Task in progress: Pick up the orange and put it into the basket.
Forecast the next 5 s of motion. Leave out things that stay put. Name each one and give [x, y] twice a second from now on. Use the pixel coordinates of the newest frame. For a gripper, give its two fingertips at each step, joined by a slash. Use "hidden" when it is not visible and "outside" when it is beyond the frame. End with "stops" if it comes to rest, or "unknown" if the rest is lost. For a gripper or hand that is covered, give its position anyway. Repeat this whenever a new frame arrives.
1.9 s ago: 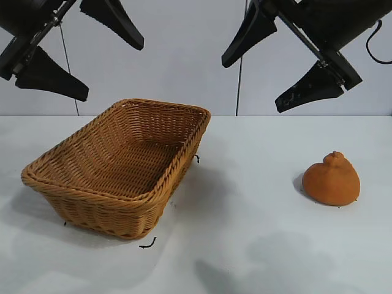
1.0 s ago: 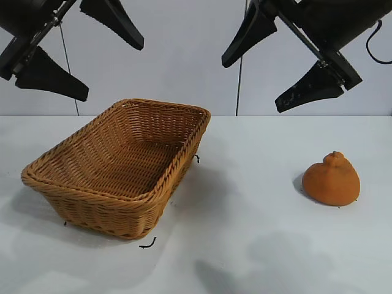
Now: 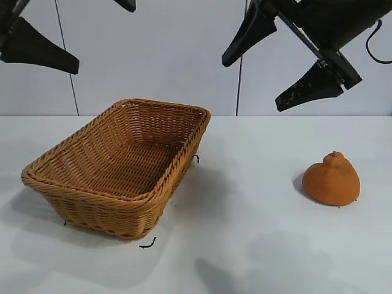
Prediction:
wicker basket: [119, 167] [119, 167] [119, 167] [119, 167] [119, 167] [119, 167] [123, 165] [138, 134] [162, 133] [160, 156] [158, 172]
robot's left gripper: [67, 80]/[110, 39] [33, 142]/[87, 110] [30, 184]/[75, 149] [46, 226]/[88, 190] [56, 244]/[91, 213] [76, 230]/[82, 224] [79, 215]/[84, 210] [79, 150]/[84, 146] [87, 152]/[92, 150] [81, 172]/[86, 172] [82, 178]/[92, 176]

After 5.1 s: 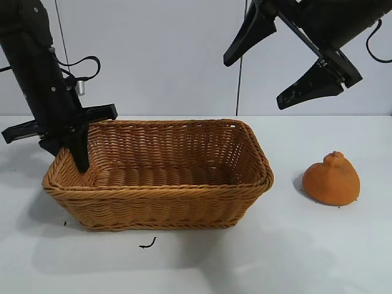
robot's left gripper: [79, 178]/[97, 176] [66, 161]/[104, 154] [16, 85]/[58, 85] outside outside outside stops
robot's right gripper: [243, 72]/[277, 101] [243, 72]/[277, 101] [244, 72]/[277, 101] [244, 72]/[277, 101] [244, 72]/[278, 101] [244, 72]/[278, 101] [244, 72]/[278, 101] [274, 58]/[313, 76] [332, 90]/[377, 94] [322, 149]/[364, 155] [320, 188]/[359, 193]

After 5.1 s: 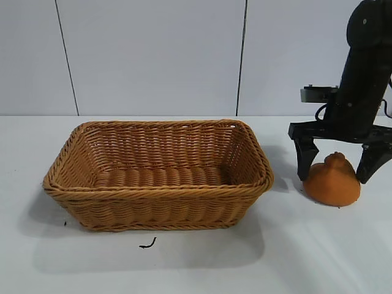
orange with knobby top: [331, 181] [333, 177] [341, 122] [288, 116] [230, 115] [172, 115] [166, 138] [166, 166] [166, 173] stops
robot's right gripper: [325, 189]/[355, 192] [344, 180]/[350, 181] [354, 80]/[360, 81] [298, 54]/[304, 55] [194, 57]/[200, 58] [175, 145]/[181, 144] [170, 167]/[187, 166] [167, 114]/[204, 111] [208, 53]/[244, 50] [327, 47]/[364, 48] [339, 98]/[380, 100]

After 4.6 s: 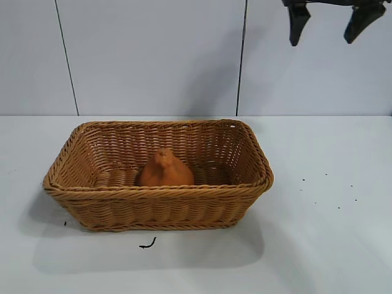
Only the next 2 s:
robot's right gripper: [339, 57]/[377, 60] [345, 105]/[388, 107] outside outside outside

